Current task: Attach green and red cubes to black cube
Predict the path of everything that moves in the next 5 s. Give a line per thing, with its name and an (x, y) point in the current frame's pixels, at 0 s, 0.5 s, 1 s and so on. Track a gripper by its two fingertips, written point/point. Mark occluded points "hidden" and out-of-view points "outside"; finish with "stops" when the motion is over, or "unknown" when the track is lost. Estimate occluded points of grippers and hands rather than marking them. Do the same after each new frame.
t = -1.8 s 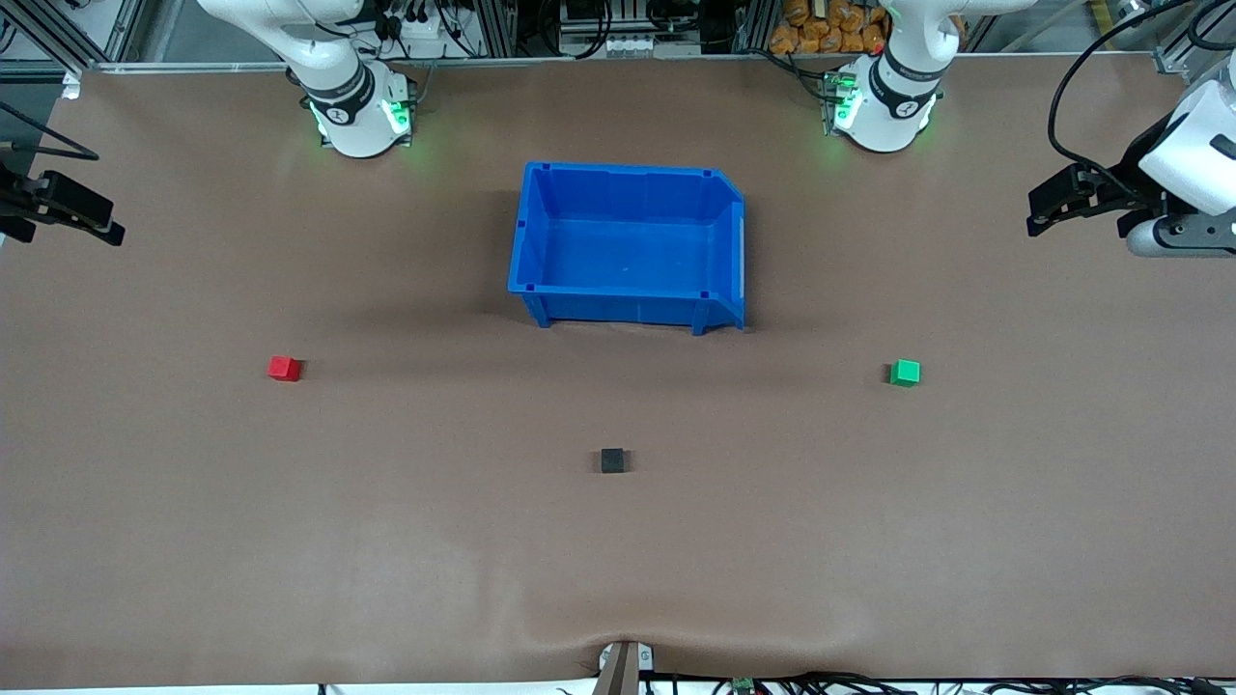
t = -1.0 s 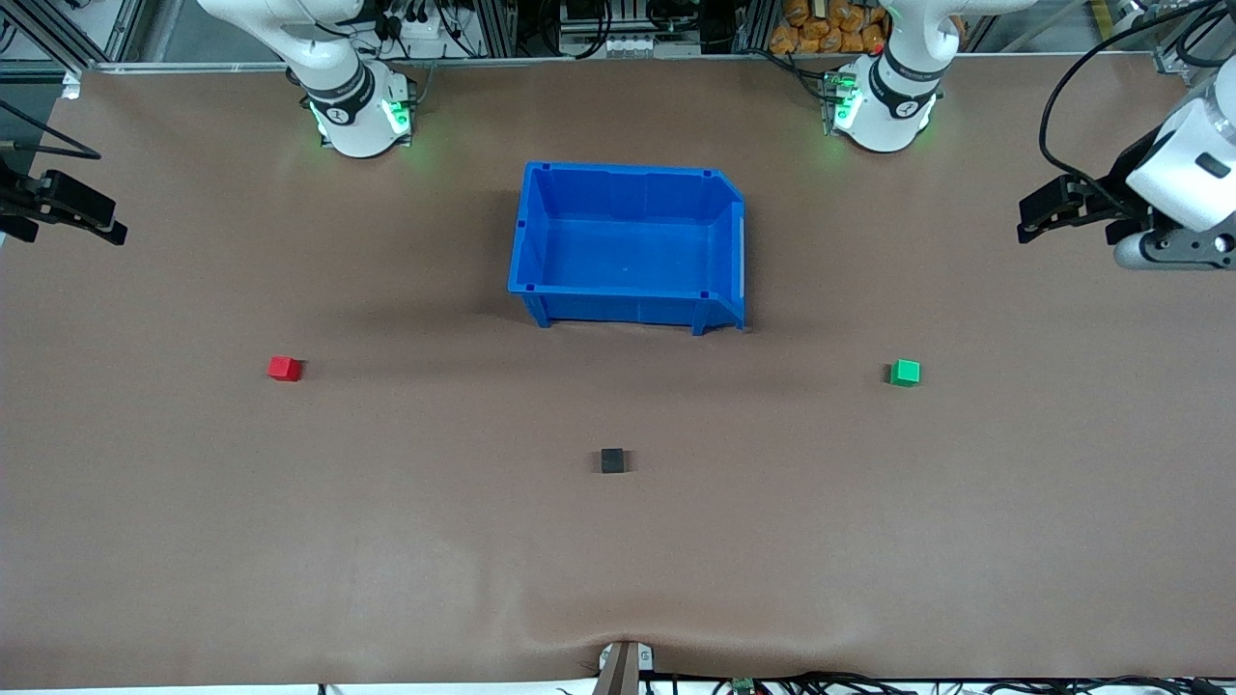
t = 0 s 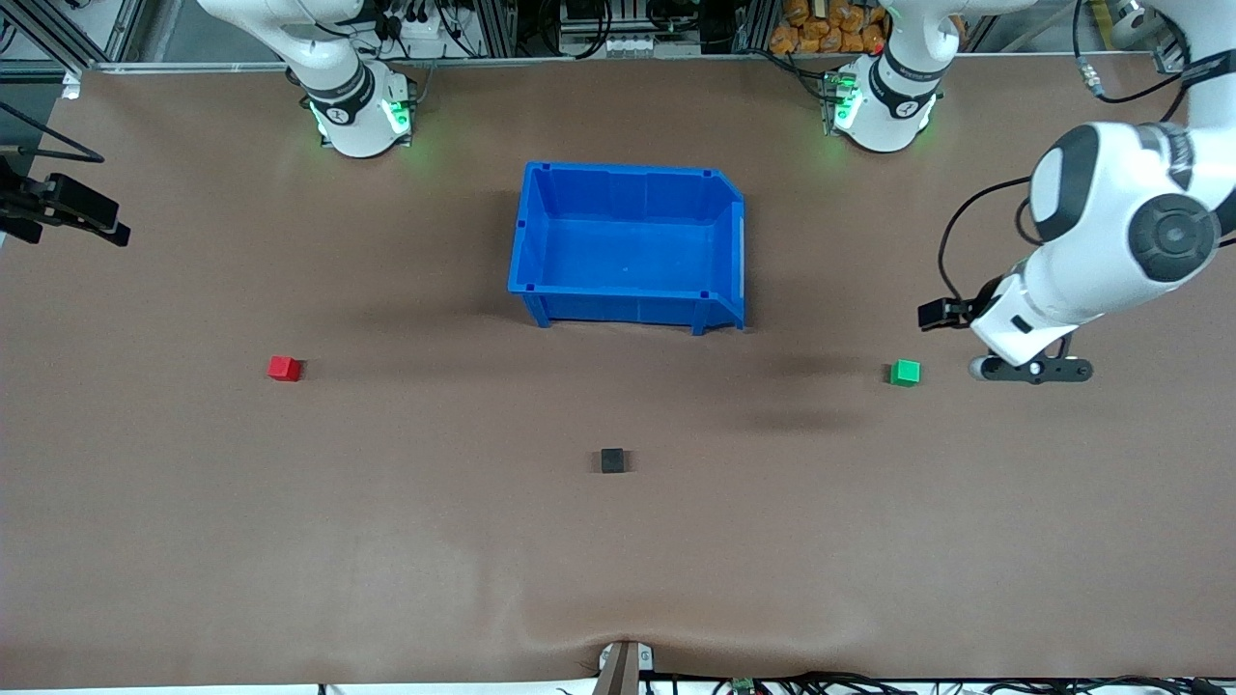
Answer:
green cube: (904, 373) (904, 373) (904, 373) (902, 377) (899, 384) (896, 392) (881, 406) (829, 423) (757, 431) (702, 447) (670, 453)
red cube: (284, 369) (284, 369) (284, 369) (284, 369) (284, 369) (284, 369) (284, 369) (291, 367) (343, 378) (437, 414) (489, 434)
robot's left gripper: (929, 328)/(992, 328) (901, 350)/(955, 349) (891, 366)/(942, 370) (889, 371)/(941, 374) (887, 378)/(931, 381) (898, 387)/(919, 386) (881, 419)/(898, 408) (840, 438)/(848, 418) (752, 444)/(753, 423) (710, 459)/(707, 437) (661, 460)/(659, 439)
robot's right gripper: (45, 237)/(125, 239) (49, 241)/(128, 243) (70, 266)/(146, 268) (113, 321)/(178, 327) (200, 364)/(253, 371) (236, 368)/(283, 375) (272, 368)/(300, 371) (274, 370)/(294, 375) (332, 365)/(348, 382) (438, 407)/(443, 431) (504, 432)/(502, 455)

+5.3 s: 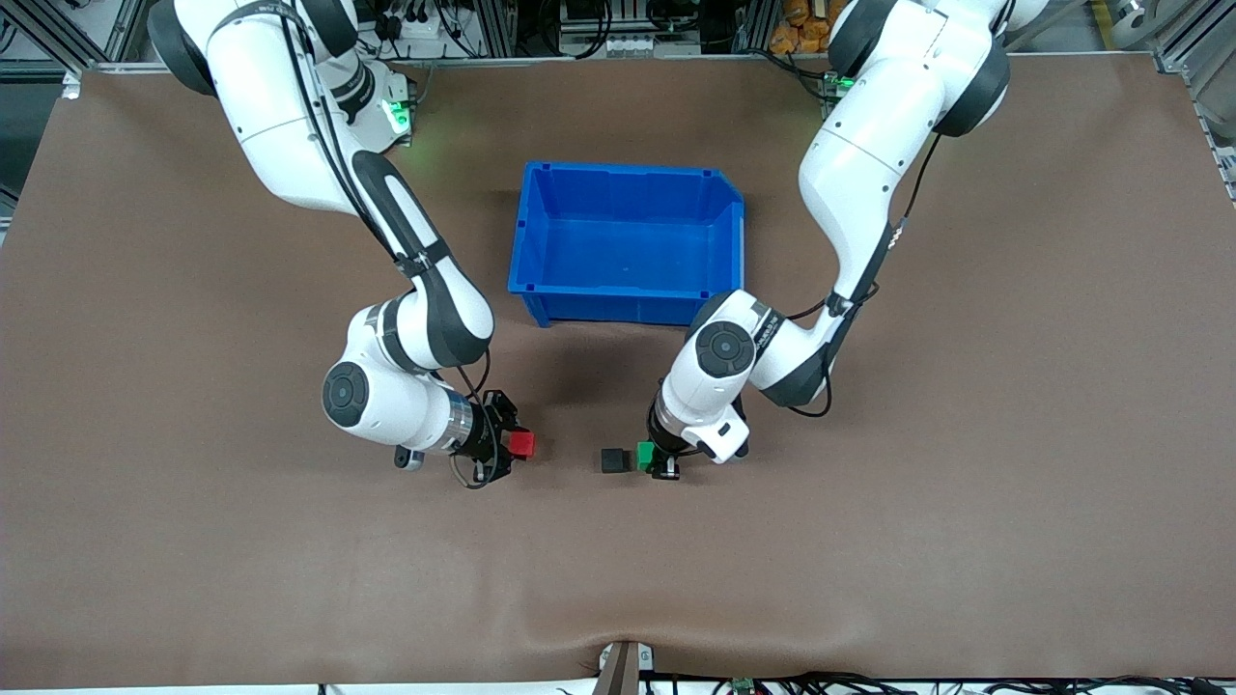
red cube: (519, 444) (522, 444) (535, 446) (555, 455) (572, 466) (588, 462) stops
robot's left gripper: (655, 465)/(654, 444) (645, 465)/(644, 445) (642, 478)/(642, 437) (654, 479)/(658, 428) (723, 468)/(736, 412) (828, 448)/(855, 395) (898, 432)/(932, 382) (959, 403)/(1007, 366) (980, 345)/(1049, 332) (1005, 282)/(1083, 281) (1030, 253)/(1114, 260)
robot's right gripper: (525, 434)/(523, 458) (526, 434)/(524, 457) (533, 435)/(530, 457) (567, 445)/(562, 468) (575, 462)/(569, 484) (595, 453)/(590, 475) (598, 446)/(591, 475) (580, 453)/(569, 506) (477, 421)/(483, 479) (291, 400)/(324, 454) (96, 332)/(156, 351)

